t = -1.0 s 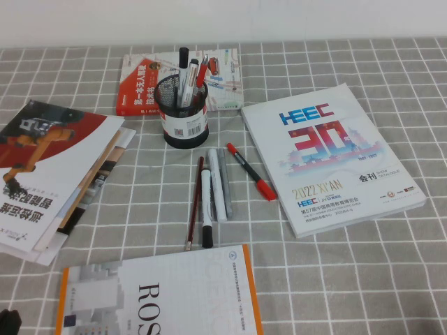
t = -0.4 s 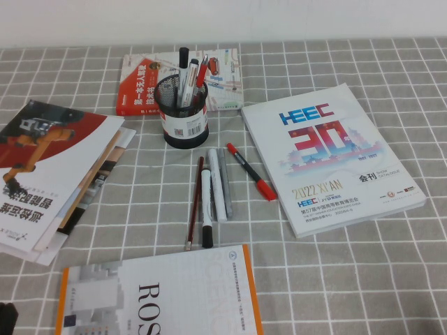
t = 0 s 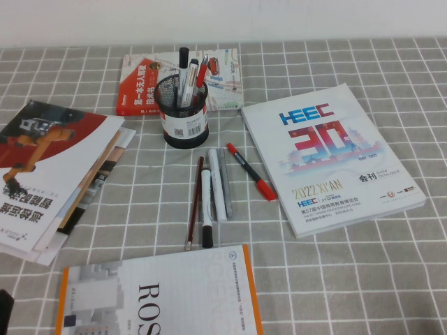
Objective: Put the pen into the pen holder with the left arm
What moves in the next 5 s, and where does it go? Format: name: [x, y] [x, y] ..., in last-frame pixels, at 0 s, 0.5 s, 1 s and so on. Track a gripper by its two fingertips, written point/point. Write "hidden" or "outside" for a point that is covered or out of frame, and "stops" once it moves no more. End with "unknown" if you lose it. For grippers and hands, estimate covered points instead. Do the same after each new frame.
dark red pencil: [195, 203] [195, 203] [195, 203] [195, 203] [195, 203] [195, 203] [195, 203] [191, 203] [183, 191] [177, 161] [186, 69]
black robot gripper: outside outside outside [78, 218]/[98, 216] [151, 204]/[168, 207] [179, 196]/[196, 200] [177, 203]/[198, 208] [178, 205]/[194, 209] [178, 193]/[186, 196] [172, 163]/[180, 167] [179, 82]/[188, 85]

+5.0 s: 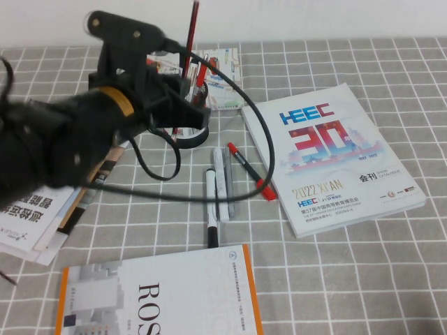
dark red pencil: [186, 69] [158, 54] [164, 49] [167, 50] [170, 61] [171, 68] [173, 75] stops
black robot gripper: [179, 82]/[188, 85] [154, 48]/[162, 49] [159, 43]/[168, 44] [164, 61]/[173, 61] [161, 68]/[176, 68] [127, 62]/[145, 63] [92, 57]/[113, 57] [56, 77]/[78, 75] outside outside outside

